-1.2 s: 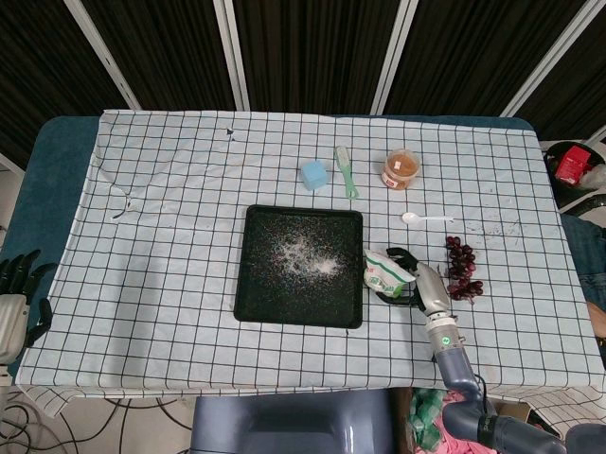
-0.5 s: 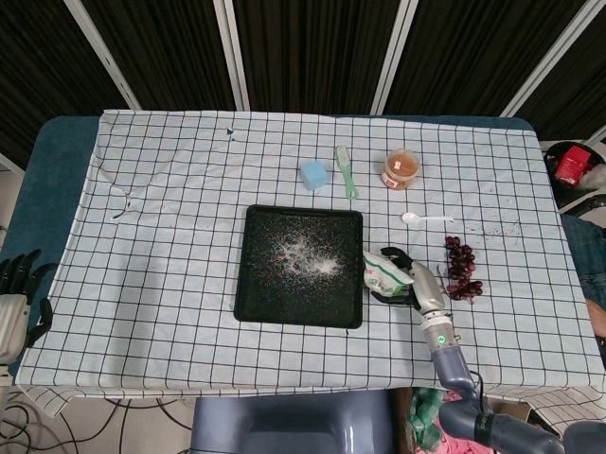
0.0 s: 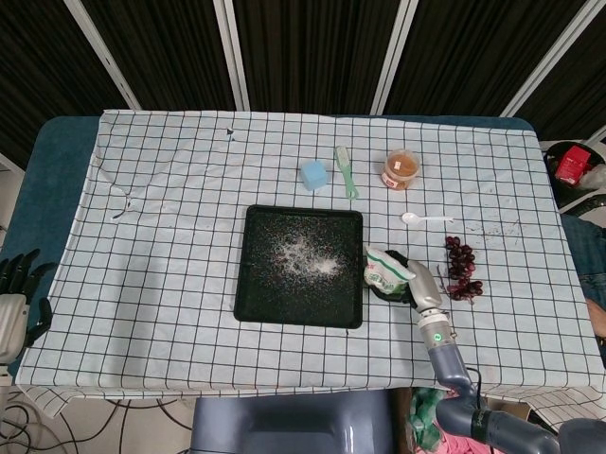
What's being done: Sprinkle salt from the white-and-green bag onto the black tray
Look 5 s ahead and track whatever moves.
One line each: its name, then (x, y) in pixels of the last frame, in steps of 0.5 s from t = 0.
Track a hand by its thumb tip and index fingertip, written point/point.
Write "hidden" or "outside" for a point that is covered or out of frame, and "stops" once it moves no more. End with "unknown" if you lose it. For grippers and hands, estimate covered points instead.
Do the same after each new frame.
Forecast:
white-and-green salt bag: (386, 272) (388, 268) (395, 259) (386, 261) (371, 267) (371, 259) (368, 254) (365, 255) (361, 259) (357, 263) (350, 263)
right robot hand: (370, 287)/(383, 253) (372, 280)/(384, 250) (383, 271)/(390, 238) (382, 275)/(379, 238) (374, 283)/(362, 243) (383, 273)/(366, 236) (383, 269)/(365, 233) (382, 269)/(362, 234) (380, 271)/(359, 238) (377, 274)/(355, 242) (369, 274)/(347, 242)
human hand: outside outside outside outside outside outside outside (584, 280)/(581, 286) (594, 277)/(586, 282) (599, 275)/(591, 281) (602, 275)/(595, 280)

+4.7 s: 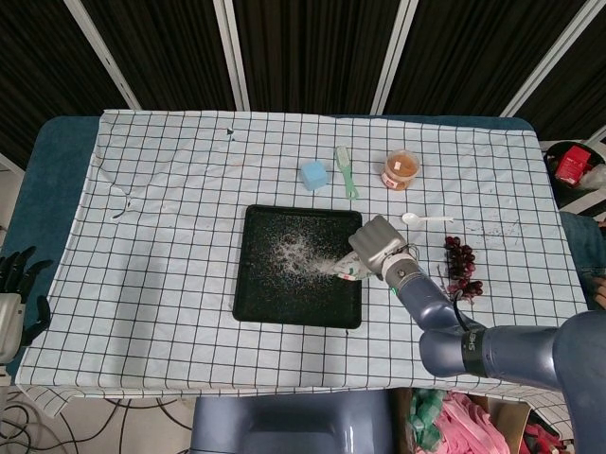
white-and-green salt bag: (354, 264) (347, 262) (339, 248) (353, 243) (384, 235) (402, 245) (394, 257) (385, 261) stops
right robot hand: (374, 275)/(352, 243) (366, 273)/(344, 241) (360, 262)/(340, 229) (359, 259)/(351, 221) (378, 250)/(381, 213) (390, 256)/(399, 224) (383, 268)/(392, 238) (373, 272)/(380, 240) (370, 277)/(377, 240) (397, 286)/(403, 247) (441, 297)/(445, 256)
human hand: (601, 275)/(594, 280) (603, 274)/(597, 280) (603, 274)/(596, 279) (604, 275)/(598, 280) (603, 274)/(596, 280) (597, 275)/(590, 282) outside outside (572, 224)/(563, 229) stops

